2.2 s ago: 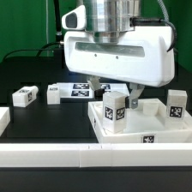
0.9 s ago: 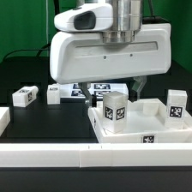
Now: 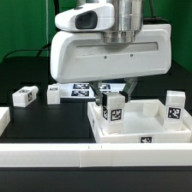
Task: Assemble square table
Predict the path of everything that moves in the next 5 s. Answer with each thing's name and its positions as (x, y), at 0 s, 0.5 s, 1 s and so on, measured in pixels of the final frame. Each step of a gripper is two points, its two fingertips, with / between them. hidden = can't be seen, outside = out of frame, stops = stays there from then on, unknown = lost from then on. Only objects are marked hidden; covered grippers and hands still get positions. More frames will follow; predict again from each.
gripper: (105, 105)/(120, 102) (107, 103)/(124, 104) (110, 102)/(124, 105) (104, 101)/(131, 106) (99, 102)/(137, 104) (96, 106)/(133, 102) (106, 105)/(122, 103) (106, 104)/(122, 104) (108, 103)/(124, 105) (110, 103)/(123, 106) (100, 102)/(134, 106)

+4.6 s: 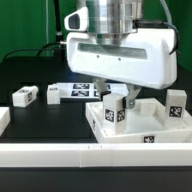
white square tabletop: (138, 124) (138, 124) (138, 124) (138, 124) (138, 124) (143, 126) (141, 127) stops
white table leg: (115, 114) (115, 114) (115, 114) (115, 114) (115, 115) (114, 115) (107, 115) stops
white table leg: (176, 110) (176, 110) (176, 110) (176, 110) (176, 110) (179, 114) (174, 118) stops
gripper: (110, 103)/(123, 106) (98, 103)/(135, 105) (98, 106)/(135, 103) (102, 107)/(127, 103) (107, 106)/(122, 104) (106, 105)/(123, 105) (101, 104)/(117, 106) (93, 90)/(128, 94) (105, 77)/(136, 81) (104, 77)/(131, 81) (107, 78)/(131, 83)

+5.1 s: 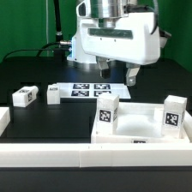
white square tabletop: (141, 127) (141, 127) (141, 127) (141, 127) (143, 127) (144, 127) (136, 121) (127, 115) (125, 114) (116, 111) (125, 108)
white table leg: (107, 115) (107, 115) (107, 115) (107, 115) (113, 116) (116, 118) (115, 114) (117, 110) (125, 108) (141, 100) (156, 95)
white table leg: (174, 118) (174, 118) (174, 118) (174, 118) (179, 117) (182, 117) (176, 109) (169, 100) (166, 97) (151, 87) (143, 82)
gripper: (107, 78)/(128, 84) (117, 82)/(125, 91) (120, 88)/(125, 98) (117, 101)/(122, 113) (119, 105)/(124, 116) (121, 109)/(122, 110) (114, 104)/(115, 105) (95, 101)/(96, 102) (86, 103)/(88, 103) (78, 107)/(81, 108) (91, 112)/(94, 112)

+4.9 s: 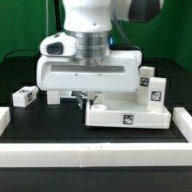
white square tabletop: (126, 108) (121, 106) (116, 105) (108, 105) (109, 108) (121, 112) (137, 118) (142, 124) (142, 126) stops
white table leg: (156, 95) (155, 91) (152, 87) (142, 84) (137, 83) (143, 84) (156, 89) (162, 93) (162, 95) stops
white table leg: (145, 83) (132, 79) (117, 76) (96, 77) (87, 80) (91, 83) (103, 88) (109, 92) (109, 94) stops
gripper: (87, 109)/(90, 109) (91, 114)/(94, 113) (99, 115)/(101, 115) (101, 117)/(102, 116) (126, 122)/(126, 121) (130, 124)/(130, 123) (158, 132)/(157, 130) (164, 138)/(163, 136) (166, 119)/(159, 109) (132, 99)/(124, 88) (106, 93)/(104, 82)

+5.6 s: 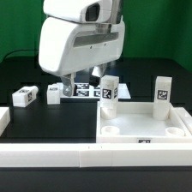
gripper: (73, 94)/(92, 86) (66, 91)/(96, 86) (33, 89)/(66, 84) (27, 88)/(60, 84) (29, 91)/(60, 88) (32, 93)/(61, 91) (36, 94)/(65, 90) (35, 95)/(64, 92) (37, 100)/(64, 98) (36, 101)/(64, 98) (38, 100)/(65, 98)

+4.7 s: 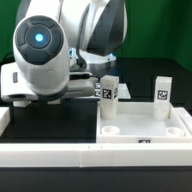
white table leg: (54, 94) (54, 94) (54, 93) (55, 86) (56, 78) (54, 81) (51, 83) (48, 84) (57, 84) (83, 83) (105, 82)
gripper: (37, 100)/(64, 98) (38, 100)/(65, 98) (45, 99)/(58, 98) (48, 91)/(61, 90) (48, 82)/(61, 81) (48, 82)/(62, 80) (44, 84)/(59, 83) (46, 75)/(62, 74) (47, 73)/(63, 74) (50, 69)/(66, 72) (99, 66)/(117, 66)

